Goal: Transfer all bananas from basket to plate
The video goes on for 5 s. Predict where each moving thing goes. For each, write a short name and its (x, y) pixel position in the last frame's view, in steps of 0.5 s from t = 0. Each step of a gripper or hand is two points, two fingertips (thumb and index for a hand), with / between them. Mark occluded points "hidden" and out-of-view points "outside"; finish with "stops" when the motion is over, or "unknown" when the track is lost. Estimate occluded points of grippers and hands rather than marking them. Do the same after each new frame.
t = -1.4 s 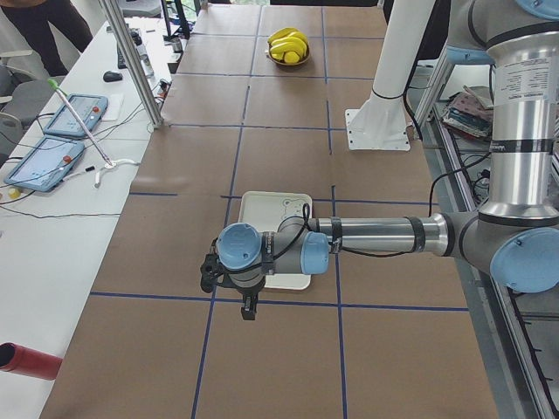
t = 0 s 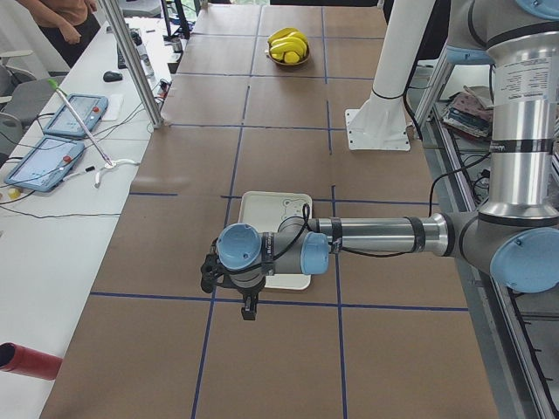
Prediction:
human hand on the left: (79, 37)/(76, 43) outside outside outside outside (79, 47)/(85, 50) stops
human hand on the right: (90, 10)/(94, 12) outside outside outside outside (107, 24)/(114, 22) (100, 21)/(104, 19) (88, 18)/(89, 15) (76, 15)/(74, 11) (72, 12)/(68, 8) (74, 10)/(70, 6)
robot's right gripper: (280, 1)/outside (279, 1)/outside outside outside (277, 14)/(274, 8) (281, 23)/(278, 18) (287, 29)/(284, 23) (289, 32)/(286, 26) stops

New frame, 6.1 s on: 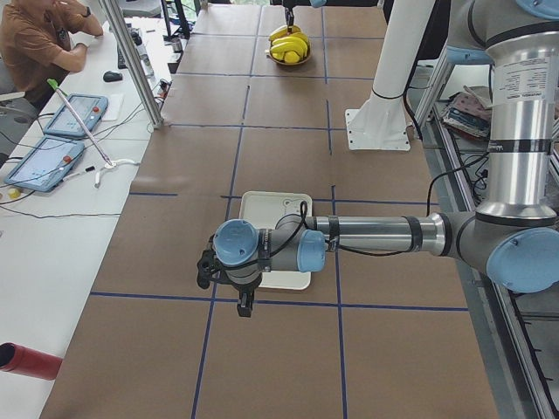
yellow banana: (285, 31) (285, 26) (282, 20) (274, 11) (266, 4) (268, 28) (272, 46) (280, 55) (289, 65) (296, 72) (297, 74)
robot's left gripper: (249, 308)/(254, 275) (249, 306)/(253, 274) (249, 306)/(253, 273) (249, 305)/(253, 273) (248, 300)/(253, 268) (239, 268)/(245, 238) (229, 213)/(233, 187) (235, 152)/(233, 128) (257, 105)/(250, 82) (274, 88)/(266, 66) (283, 85)/(275, 64)
robot's right gripper: (290, 33)/(289, 29) (288, 28)/(287, 26) (290, 22)/(289, 20) (287, 9)/(286, 7) (273, 2)/outside (272, 26)/(270, 23) (280, 56)/(280, 54) (290, 71)/(290, 69) (295, 74)/(294, 73) stops

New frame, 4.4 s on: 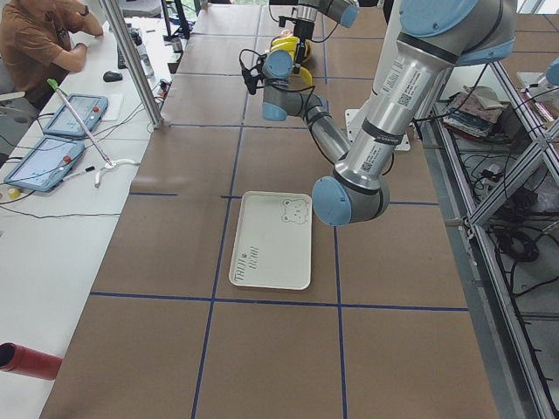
yellow banana: (295, 72) (296, 73) (298, 75) (297, 79) (288, 98) (279, 116) (271, 137) (270, 180) (270, 223) (270, 247) (271, 256)
human hand on the right: (74, 9)/(69, 4) (74, 9)/(69, 4) (74, 9)/(69, 4) (74, 11)/(69, 7) (72, 22)/(68, 22) (69, 34)/(68, 37) (67, 45)/(68, 52) (69, 47)/(72, 55) stops
robot's left gripper: (271, 91)/(263, 68) (281, 85)/(273, 63) (285, 84)/(279, 67) (284, 81)/(281, 73) (283, 83)/(280, 74) (271, 99)/(269, 92) (261, 142)/(259, 135) (261, 204)/(259, 196) (258, 235)/(256, 227) (259, 255)/(257, 247) (260, 265)/(257, 257)
robot's right gripper: (296, 75)/(295, 74) (298, 75)/(297, 74) (298, 75)/(297, 74) (300, 76)/(298, 75) (303, 72)/(301, 71) (307, 61)/(304, 62) (301, 53)/(300, 52) stops

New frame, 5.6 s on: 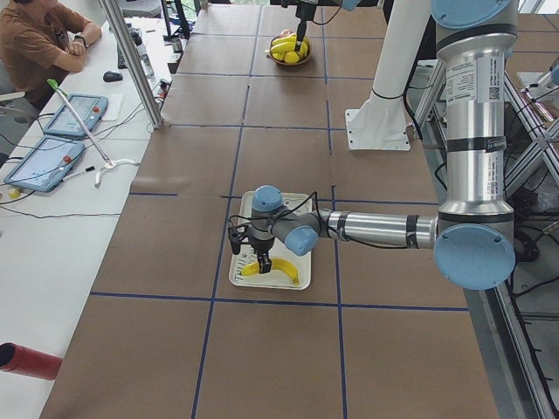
robot's left gripper: (262, 271)/(257, 254) (256, 254)/(249, 231) (254, 230)/(247, 207) (255, 209)/(248, 187) (256, 202)/(249, 180) (257, 200)/(249, 178) stops
robot's right gripper: (297, 52)/(297, 50) (292, 47)/(292, 43) (293, 45)/(294, 38) (291, 47)/(291, 38) (290, 47)/(289, 36) (291, 52)/(290, 42) stops

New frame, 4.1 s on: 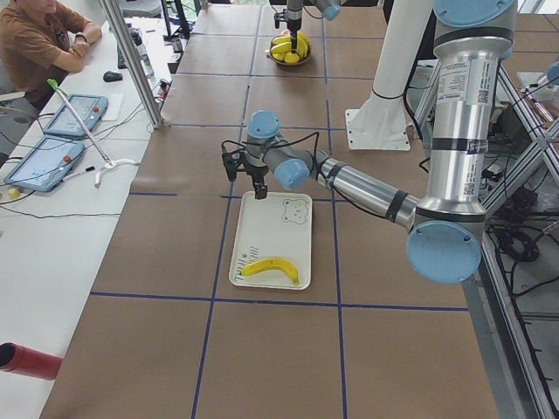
yellow banana: (288, 48) (288, 46) (287, 42) (288, 38) (288, 48) (290, 59) (297, 68) (302, 76) (304, 78) stops
human hand on the left: (78, 40)/(83, 37) (78, 41)/(83, 39) (78, 42)/(83, 41) (77, 43)/(83, 44) (78, 47)/(85, 48) stops
human hand on the right: (73, 45)/(75, 52) (71, 46)/(75, 53) (70, 46)/(73, 53) (70, 48)/(72, 55) (75, 52)/(79, 59) (81, 55)/(87, 63) (91, 54)/(97, 62) (100, 54)/(106, 61) (105, 53)/(111, 60) (102, 54)/(108, 61) (91, 56)/(94, 64)
robot's left gripper: (258, 197)/(250, 175) (258, 197)/(250, 175) (258, 197)/(250, 175) (258, 196)/(251, 174) (257, 175)/(252, 154) (262, 129)/(257, 107) (277, 96)/(271, 73) (289, 86)/(283, 63) (293, 86)/(286, 64) (297, 86)/(291, 65) (295, 82)/(293, 73)
robot's right gripper: (294, 53)/(293, 45) (293, 51)/(292, 46) (291, 46)/(291, 41) (291, 37)/(291, 34) (288, 47)/(287, 44) (295, 61)/(293, 59) (302, 72)/(301, 70) (304, 77)/(303, 75) (307, 79)/(305, 78) stops

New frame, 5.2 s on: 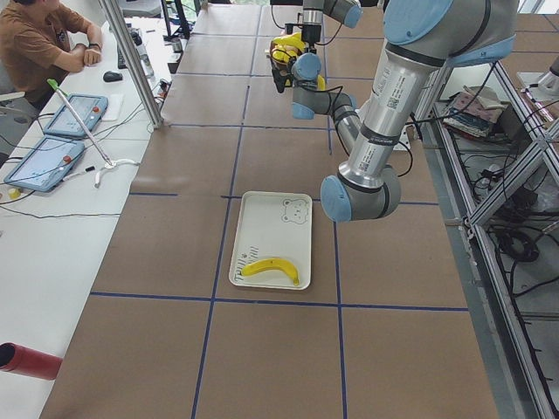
yellow banana: (307, 80) (296, 97) (285, 114) (280, 144) (281, 191) (280, 221) (277, 233) (273, 241) (270, 245) stops
robot's left gripper: (295, 83)/(292, 74) (290, 87)/(287, 78) (274, 110)/(270, 102) (273, 162)/(269, 153) (275, 202)/(272, 193) (268, 231)/(264, 223) (265, 244)/(262, 236) (266, 250)/(259, 234) (265, 236)/(257, 215) (260, 205)/(254, 184) (261, 184)/(255, 164)
robot's right gripper: (309, 78)/(307, 77) (312, 71)/(308, 69) (311, 61)/(308, 60) (303, 58)/(302, 56) (302, 58)/(301, 56) (303, 58)/(301, 56) (303, 57)/(301, 55) (303, 57)/(301, 55) (298, 53)/(298, 50) (295, 44)/(297, 39) (296, 43)/(302, 36)

